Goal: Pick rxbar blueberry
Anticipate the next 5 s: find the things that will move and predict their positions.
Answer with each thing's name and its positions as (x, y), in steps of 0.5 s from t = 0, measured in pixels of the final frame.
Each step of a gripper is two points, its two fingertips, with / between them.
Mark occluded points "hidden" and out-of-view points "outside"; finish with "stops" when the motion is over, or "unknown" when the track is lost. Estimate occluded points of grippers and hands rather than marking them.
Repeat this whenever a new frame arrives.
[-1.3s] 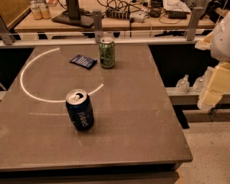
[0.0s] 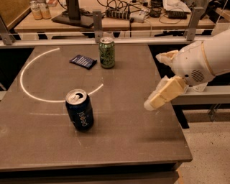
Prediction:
green soda can: (107, 53) (107, 53) (107, 53) (107, 53) (107, 53) (107, 53) (107, 53) (107, 53) (110, 51) (112, 50) (114, 48)
robot gripper: (146, 107)/(157, 56) (135, 104)/(148, 58) (124, 101)/(139, 59) (111, 98)/(128, 60) (94, 94)/(112, 60) (77, 89)/(97, 60) (66, 85)/(88, 57) (65, 78)/(87, 55) (68, 73)/(89, 52) (72, 68)/(87, 52) (76, 63)/(86, 52)

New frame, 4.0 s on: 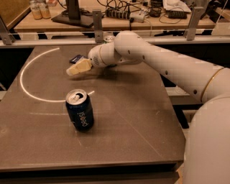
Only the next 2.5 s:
dark blue snack bar: (83, 62) (84, 61) (84, 60) (83, 59) (82, 51) (84, 43)
green soda can: (110, 51) (112, 50) (114, 48) (116, 47) stops
robot gripper: (68, 73)/(89, 52) (72, 68)/(87, 52) (76, 63)/(86, 52) (78, 59)/(84, 51) (79, 53)/(83, 44) (82, 47)/(84, 34)

